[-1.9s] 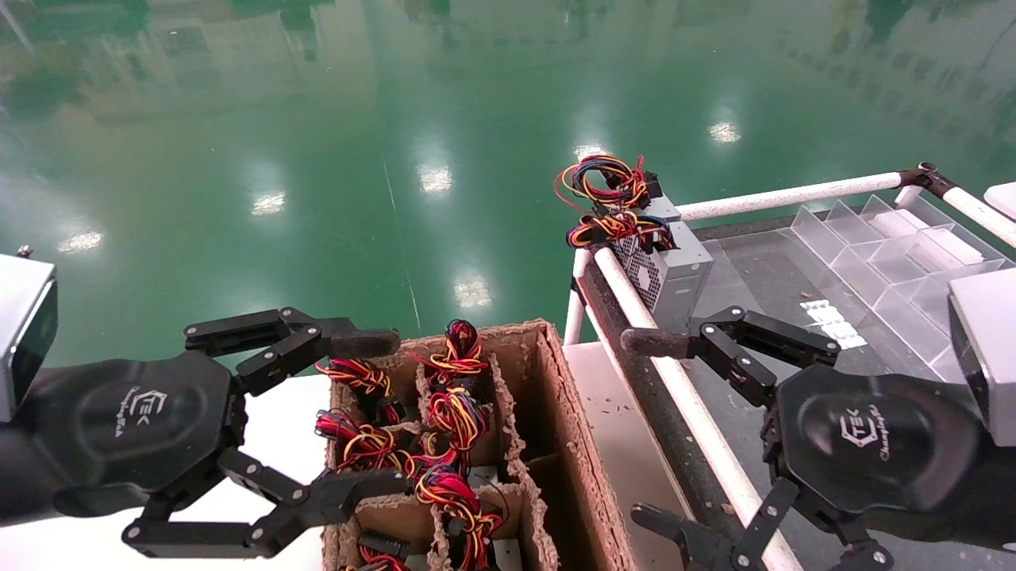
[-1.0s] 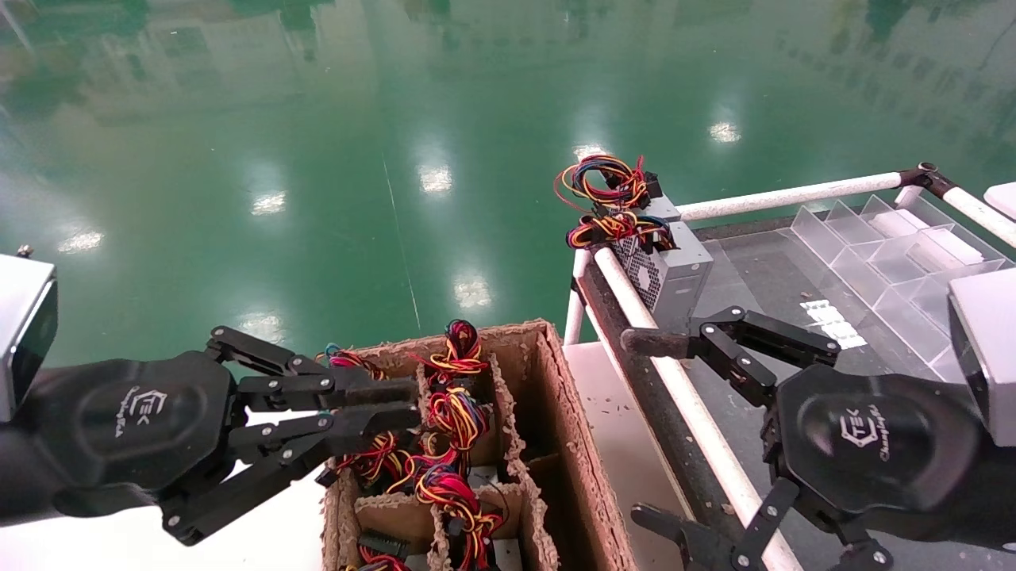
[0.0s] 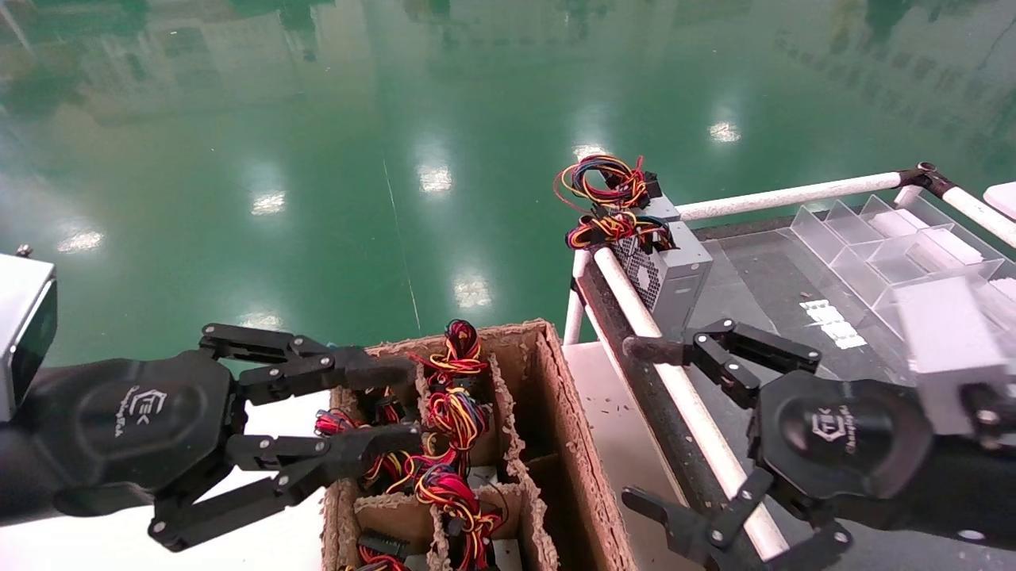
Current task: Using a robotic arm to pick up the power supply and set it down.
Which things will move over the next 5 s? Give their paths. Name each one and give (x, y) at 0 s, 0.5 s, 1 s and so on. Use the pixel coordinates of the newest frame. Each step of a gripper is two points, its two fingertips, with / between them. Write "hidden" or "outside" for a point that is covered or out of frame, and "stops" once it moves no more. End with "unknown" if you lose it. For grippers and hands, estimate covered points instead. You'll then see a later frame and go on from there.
grey power supply with coloured cables: hidden hidden hidden hidden hidden (473, 566) (476, 565) (490, 543) (535, 500) (609, 409) (735, 379)
robot's left gripper: (400, 367)/(399, 331) (388, 404)/(388, 302) (371, 431)/(374, 283) (366, 438)/(370, 279) stops
robot's right gripper: (604, 512)/(616, 395) outside/(546, 475) outside/(490, 561) outside outside outside outside (464, 546)/(465, 540) (516, 394)/(517, 389) (639, 241)/(640, 236) (801, 186)/(802, 183)

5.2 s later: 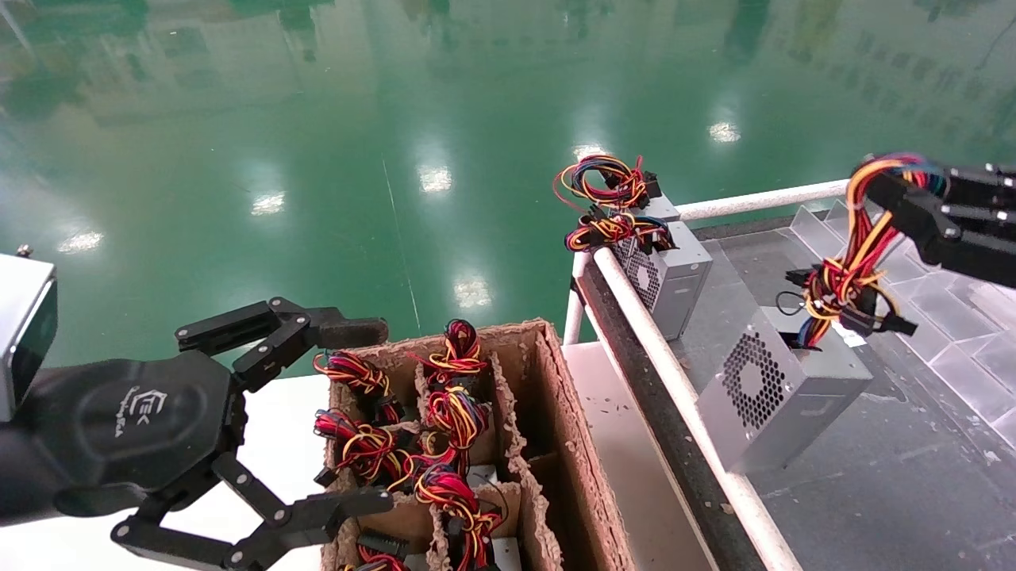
grey power supply with coloured cables: (794, 365) (797, 320) (798, 262) (801, 253) (806, 250) (791, 231) (763, 208) (762, 199) (747, 199) (723, 203) (702, 206)
robot's right gripper: (839, 200)/(841, 197) (850, 184)/(852, 182) (851, 136)/(854, 134) (860, 123)/(863, 121) (859, 127)/(862, 125) (852, 132)/(856, 131) (822, 88)/(825, 86) (800, 73)/(803, 71) (757, 89)/(759, 87) (719, 109)/(721, 107) (700, 101)/(702, 99)

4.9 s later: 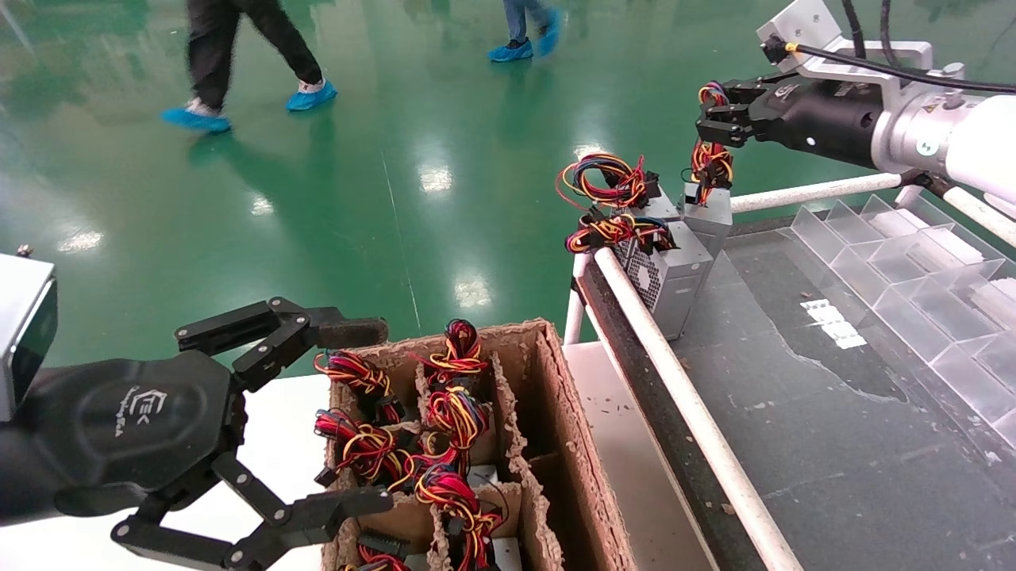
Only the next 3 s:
grey power supply with coloured cables: (705, 206) (693, 205) (687, 204) stops
robot's right gripper: (703, 107)/(706, 105) (688, 92)/(691, 90) (686, 99)/(689, 97) (693, 105)/(702, 98) (700, 56)/(732, 35) (688, 26)/outside (659, 90)/(711, 48)

